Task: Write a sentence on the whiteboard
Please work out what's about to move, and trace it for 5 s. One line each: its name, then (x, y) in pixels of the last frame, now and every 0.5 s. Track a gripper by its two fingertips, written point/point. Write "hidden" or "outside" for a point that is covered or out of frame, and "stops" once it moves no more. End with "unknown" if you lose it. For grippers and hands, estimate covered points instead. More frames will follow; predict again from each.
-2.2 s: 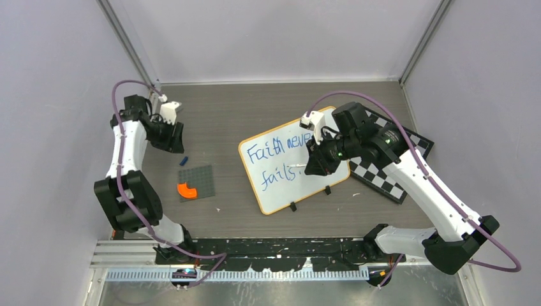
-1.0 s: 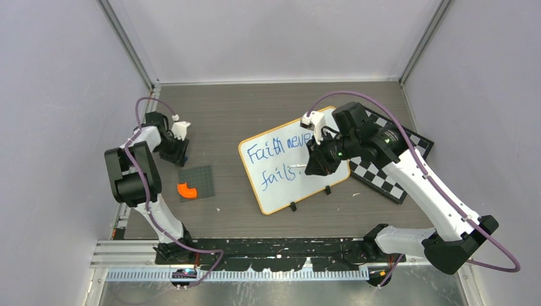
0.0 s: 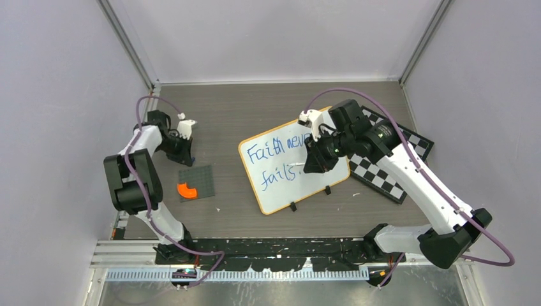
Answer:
blue marker cap: hidden (214, 135) (255, 154) (264, 164) (264, 164) (264, 166) (264, 169) stops
white marker: (304, 164) (306, 150) (300, 147) (292, 155) (288, 159) (288, 162) (288, 163) (287, 164) (287, 167) stops
robot's left gripper: (190, 163)/(191, 164) (209, 117)/(210, 118) (255, 161)/(255, 162) (261, 166)/(261, 167) (260, 166)/(260, 167) (260, 167)/(260, 168) (260, 170)/(261, 171) stops
robot's right gripper: (306, 169)/(307, 168) (307, 157)/(308, 156) (299, 153)/(300, 153) (291, 163)/(291, 163) (291, 166)/(292, 166) (290, 170)/(291, 169) (290, 170)/(291, 169) (290, 172)/(291, 171) stops

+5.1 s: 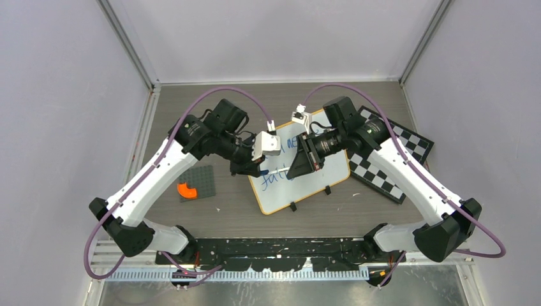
blue marker cap: (264, 172) (262, 174) (261, 176) (262, 175) (263, 174) (263, 174) (264, 174) (269, 173) (271, 173) (271, 166) (269, 141)
white marker: (286, 169) (285, 169) (285, 168) (285, 168) (285, 168) (285, 169) (283, 170) (286, 169) (287, 169) (288, 162) (287, 139)
robot's left gripper: (260, 173)/(260, 174) (259, 174)/(259, 175) (258, 176)/(258, 177) (258, 176)/(258, 177) (259, 175)/(259, 177) (258, 175)/(258, 176) (260, 175)/(260, 176) (267, 174)/(267, 175) (268, 173)/(268, 175) (269, 173)/(269, 174) (271, 135)/(273, 142)
robot's right gripper: (288, 176)/(289, 175) (289, 176)/(290, 175) (289, 175)/(290, 174) (289, 175)/(290, 174) (288, 175)/(289, 174) (289, 176)/(290, 175) (288, 177)/(289, 176) (286, 178)/(286, 177) (286, 178)/(286, 177) (286, 177)/(287, 176) (284, 150)/(284, 149)

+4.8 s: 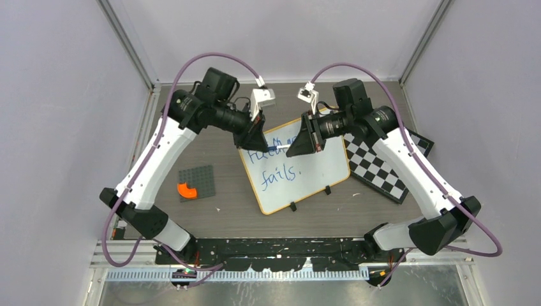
blue marker cap: (271, 149) (266, 119) (264, 98) (262, 100) (261, 103) (262, 106) (256, 107) (211, 95) (204, 139) (213, 181) (219, 189)
white marker: (288, 145) (285, 121) (284, 101) (281, 103) (279, 107) (280, 112) (273, 112) (231, 97) (218, 147) (221, 195) (223, 204)
robot's left gripper: (269, 147)/(270, 150) (251, 99)/(257, 109) (251, 93)/(251, 92) (261, 100)/(261, 100) (263, 104)/(263, 104) (266, 107)/(266, 108) (261, 110)/(261, 110) (210, 95)/(211, 94) (193, 140)/(195, 140) (214, 185)/(215, 185) (219, 188)/(221, 188)
robot's right gripper: (286, 155)/(287, 154) (285, 122)/(286, 121) (279, 108)/(279, 108) (276, 111)/(276, 111) (273, 117)/(274, 117) (273, 123)/(274, 123) (272, 126)/(275, 126) (289, 126)/(297, 124) (300, 137)/(311, 132) (303, 140)/(314, 135) (303, 141)/(315, 137)

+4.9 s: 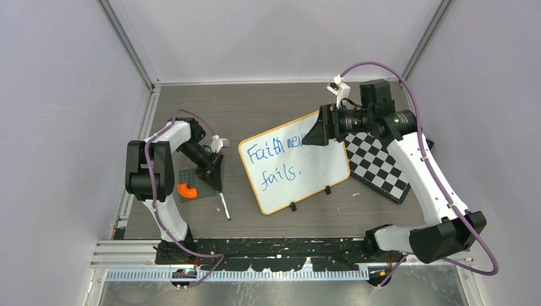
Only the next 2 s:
blue marker cap: (220, 189) (223, 185) (232, 186) stops
robot's left gripper: (219, 188)/(221, 188) (217, 183)/(222, 183) (204, 158)/(219, 159) (174, 136)/(194, 136) (177, 153)/(198, 150)
robot's right gripper: (303, 141)/(315, 137) (304, 142)/(316, 137) (313, 139)/(327, 134) (357, 125)/(374, 126) (367, 142)/(383, 147)

